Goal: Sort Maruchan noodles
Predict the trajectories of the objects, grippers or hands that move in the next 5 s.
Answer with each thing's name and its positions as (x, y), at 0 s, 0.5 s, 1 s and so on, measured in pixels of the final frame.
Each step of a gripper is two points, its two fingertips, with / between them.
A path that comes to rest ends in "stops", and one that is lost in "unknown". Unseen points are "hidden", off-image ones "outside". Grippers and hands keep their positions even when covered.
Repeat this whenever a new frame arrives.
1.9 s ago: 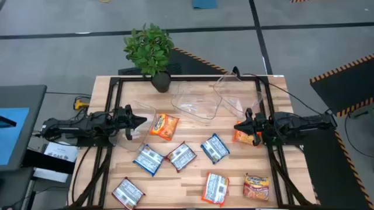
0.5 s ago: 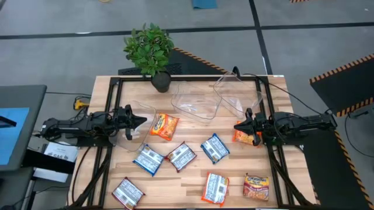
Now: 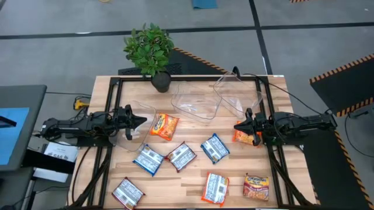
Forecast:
orange Maruchan noodle packet: (247, 134) (247, 134) (247, 134) (247, 134) (247, 134) (247, 134) (247, 134) (246, 134) (244, 137) (237, 141) (232, 143)
robot's right gripper: (234, 128)/(234, 126) (234, 128)/(234, 126) (234, 126)/(234, 125) (252, 106)/(251, 105) (240, 134)/(240, 131) (240, 141)/(246, 138) (237, 139)/(244, 135) (235, 139)/(241, 136) (239, 141)/(239, 141) (233, 143)/(233, 143) (229, 144)/(229, 144)

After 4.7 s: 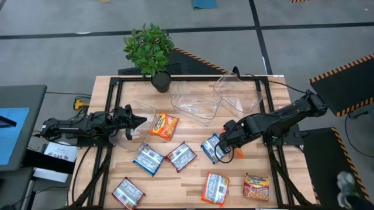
robot's right gripper: (232, 143)/(232, 143) (227, 147)/(227, 147) (221, 144)/(221, 144) (212, 138)/(212, 138) (203, 130)/(203, 130) (196, 122)/(196, 122) (195, 114)/(195, 114) (195, 109)/(195, 109) stops

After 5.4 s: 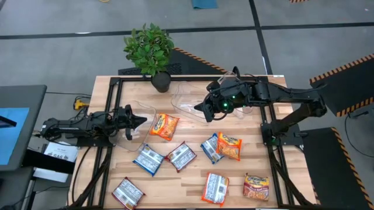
robot's right gripper: (196, 108)/(196, 108) (196, 108)/(196, 108) (196, 108)/(196, 108) (196, 107)/(196, 107) (196, 107)/(196, 107) (196, 107)/(196, 107) (209, 109)/(209, 109) (229, 134)/(230, 134) (223, 139)/(228, 135) (212, 138)/(220, 134) (217, 139)/(224, 134)

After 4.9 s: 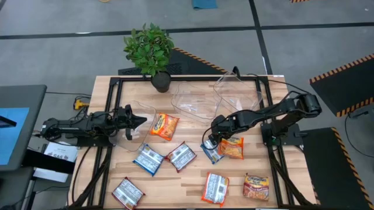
orange Maruchan noodle packet: (231, 147) (234, 148) (232, 142) (226, 126) (235, 85) (231, 84) (233, 91) (232, 93) (232, 95) stops
robot's right gripper: (214, 139)/(222, 135) (225, 136)/(227, 134) (225, 132)/(225, 132) (225, 110)/(225, 110) (232, 80)/(232, 80) (232, 77)/(232, 77) (235, 81)/(235, 81) (237, 85)/(237, 85) (228, 83)/(228, 83) (224, 78)/(226, 79) (220, 72)/(226, 75)

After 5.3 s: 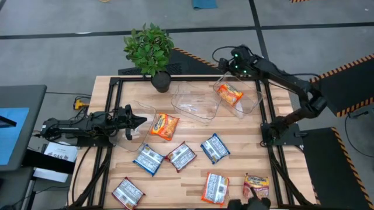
robot's right gripper: (220, 67)/(227, 70) (210, 71)/(216, 72) (201, 71)/(207, 71) (200, 70)/(206, 71) (200, 70)/(206, 71) (199, 74)/(204, 73) (197, 84)/(200, 82) (200, 106)/(203, 101) (213, 124)/(214, 117) (219, 134)/(219, 126) (212, 131)/(213, 124)

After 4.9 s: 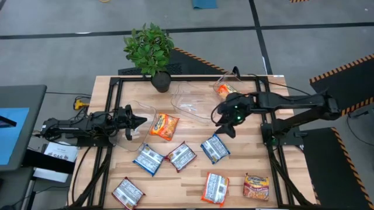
robot's left gripper: (147, 120)/(147, 120) (147, 120)/(147, 120) (147, 120)/(147, 120) (143, 110)/(143, 110) (142, 100)/(142, 102) (145, 102)/(147, 107) (148, 106)/(149, 112) (148, 108)/(149, 116) stops
robot's right gripper: (215, 133)/(215, 126) (203, 126)/(204, 120) (198, 120)/(199, 116) (196, 116)/(196, 112) (196, 115)/(196, 111) (196, 115)/(196, 111) (196, 114)/(196, 110) (196, 114)/(196, 110) (196, 115)/(195, 109) (196, 113)/(195, 104) (196, 101)/(197, 98)

